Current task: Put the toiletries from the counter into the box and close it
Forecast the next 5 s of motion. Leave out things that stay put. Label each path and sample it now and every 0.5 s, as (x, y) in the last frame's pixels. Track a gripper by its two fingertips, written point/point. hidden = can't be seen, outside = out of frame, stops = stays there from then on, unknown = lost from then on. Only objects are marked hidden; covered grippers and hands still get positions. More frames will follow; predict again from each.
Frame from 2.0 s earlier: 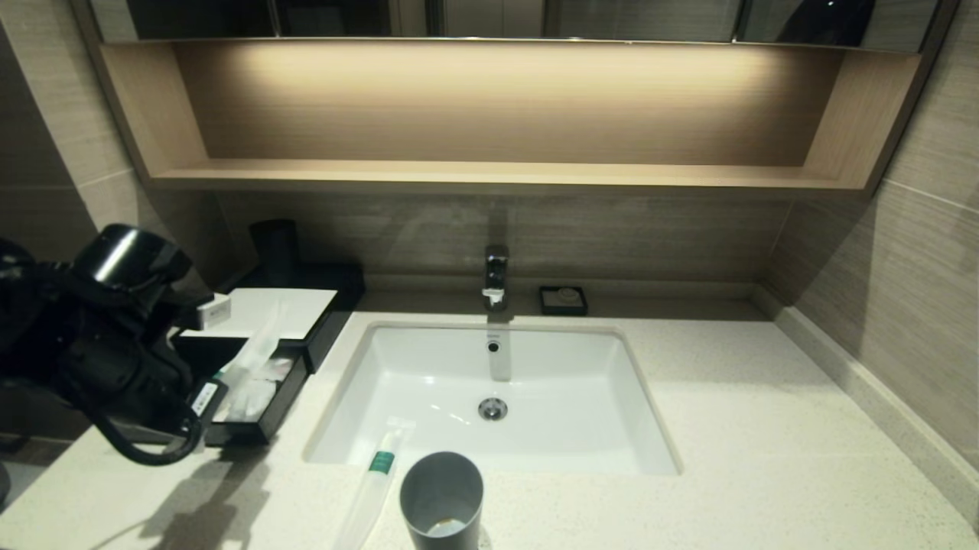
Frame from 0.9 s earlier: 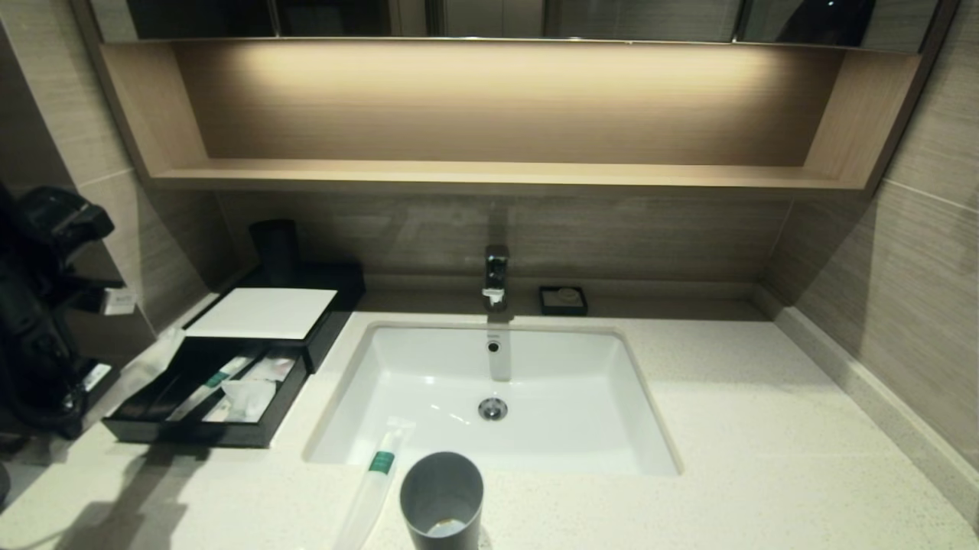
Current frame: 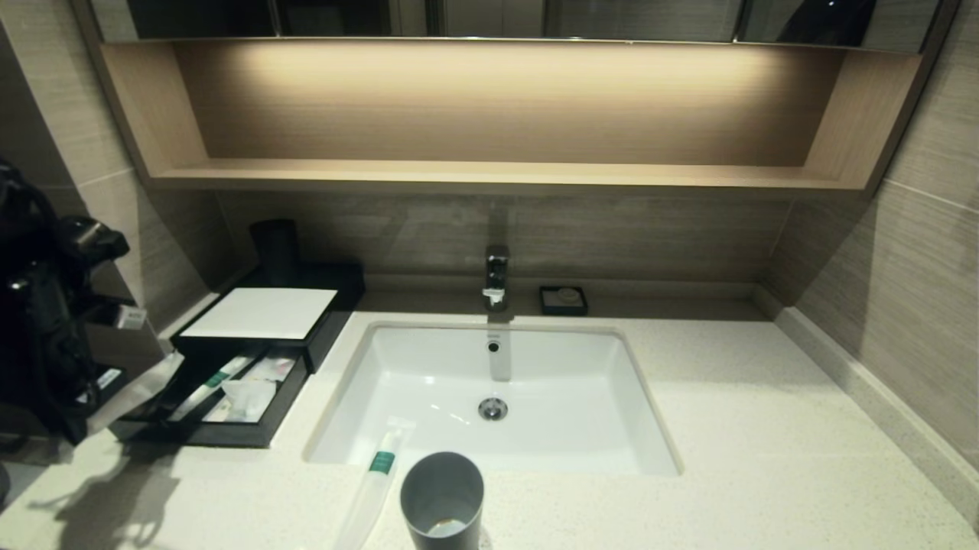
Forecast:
white wrapped toiletry packet: (129, 397) (149, 390) (163, 385) (176, 380) (184, 378) (188, 377) (188, 377) (186, 382) stops
robot's left gripper: (69, 441)/(71, 441) (96, 430)/(99, 430) (123, 412)/(125, 412) (143, 400)/(145, 400) (159, 393)/(161, 394) (165, 388)/(167, 388) (167, 385)/(169, 385) (171, 383)/(173, 383) (174, 382)/(176, 382) (163, 380)/(196, 387) (153, 362)/(213, 374)

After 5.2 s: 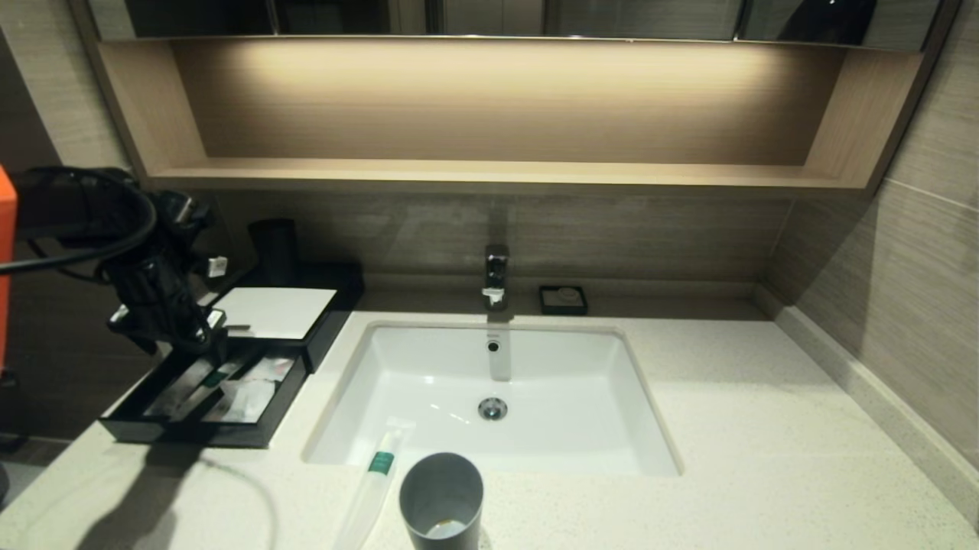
robot's left gripper: (153, 349)/(219, 363) (208, 321)/(248, 323) (256, 342)/(258, 342) (224, 423)/(225, 423) (205, 487)/(207, 488) (252, 521)/(254, 522) (277, 537)/(279, 538) outside outside stops

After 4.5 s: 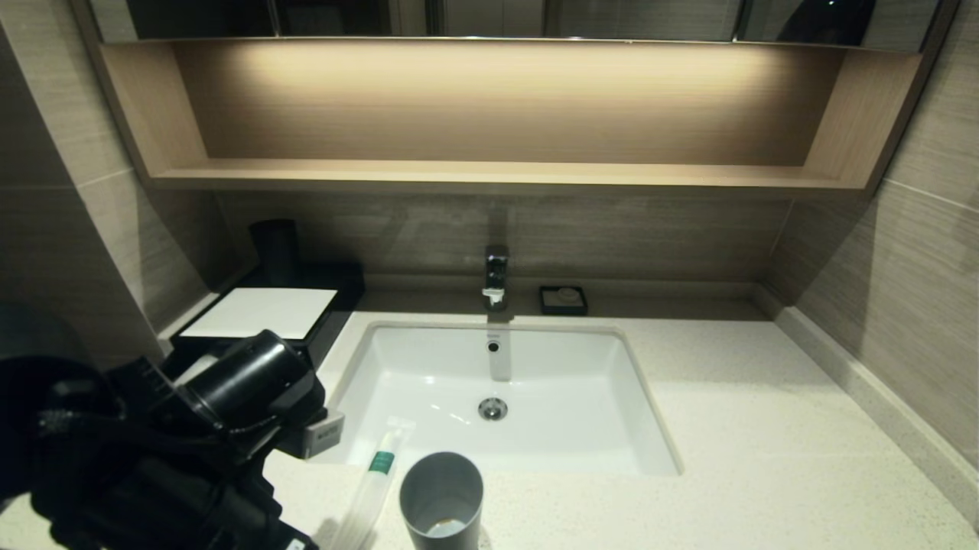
robot's left gripper: outside outside (293, 519)/(295, 520) (334, 466)/(336, 467) (364, 452)/(366, 453) (378, 447)/(380, 448) (386, 443)/(388, 443) (391, 440)/(393, 440) (394, 438)/(396, 439) (391, 440)/(393, 441) (378, 431)/(414, 438)

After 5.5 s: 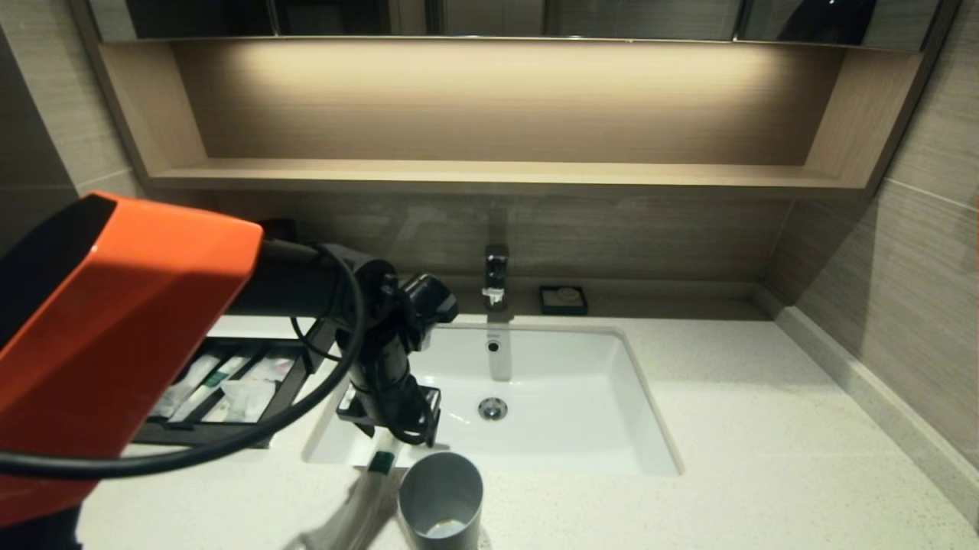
toothbrush packet with green label: (369, 492) (369, 492) (369, 492) (369, 492) (369, 492) (369, 492) (373, 492) (371, 485) (331, 464) (282, 440) (242, 425)
robot's left gripper: (370, 431)/(429, 444) (370, 427)/(437, 441) (365, 428)/(435, 442) (363, 430)/(434, 444) (359, 432)/(430, 445) (363, 436)/(421, 445) (389, 440)/(393, 440) (388, 427)/(392, 427) (360, 390)/(365, 391) (307, 359)/(312, 360) (240, 346)/(246, 346)

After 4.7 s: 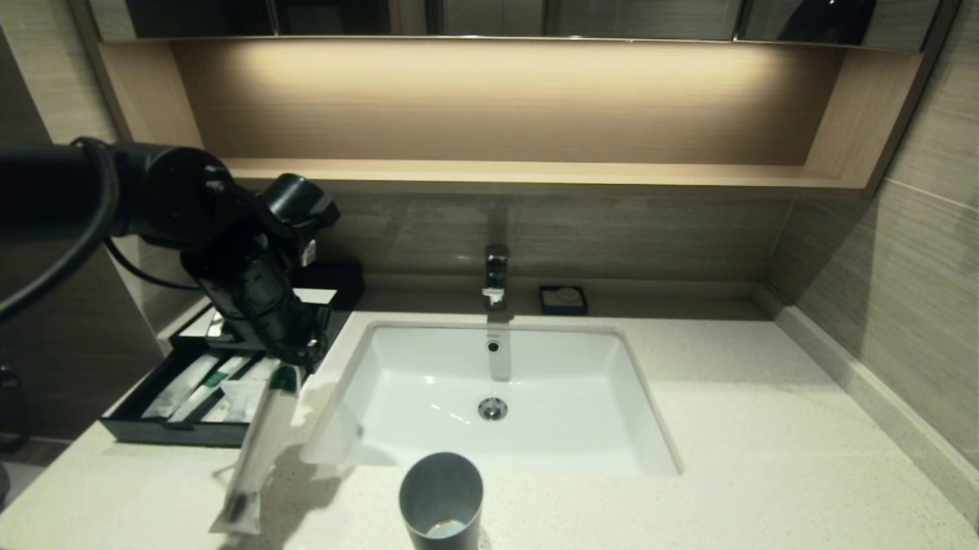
toothbrush packet with green label: (266, 432) (231, 421) (195, 411) (167, 403) (170, 410) (173, 415) (176, 416) stops
robot's left gripper: (286, 354)/(291, 354) (221, 342)/(227, 343) (201, 329)/(207, 329) (188, 335)/(193, 335) (191, 343)/(196, 344) (200, 355)/(204, 355) (201, 356)/(205, 357) (187, 356)/(222, 363) (169, 347)/(232, 357) (140, 343)/(199, 350) (143, 424)/(146, 424)

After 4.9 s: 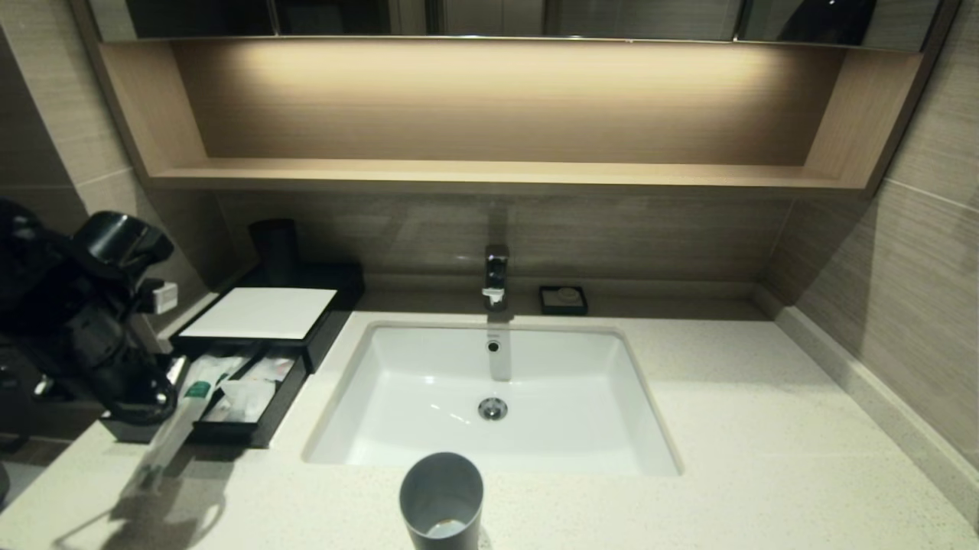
toothbrush packet with green label: (177, 423) (177, 423) (177, 423) (177, 423) (177, 423) (177, 423) (178, 420) (184, 410) (191, 398) (199, 386) (205, 377)
robot's left gripper: (144, 411)/(146, 411) (130, 473)/(133, 473) (120, 508)/(123, 508) (111, 544)/(113, 544) outside (137, 533)/(139, 533) (149, 517)/(151, 516) (154, 494)/(156, 493) (159, 476)/(161, 476) (165, 455)/(167, 455) (169, 443)/(171, 443)

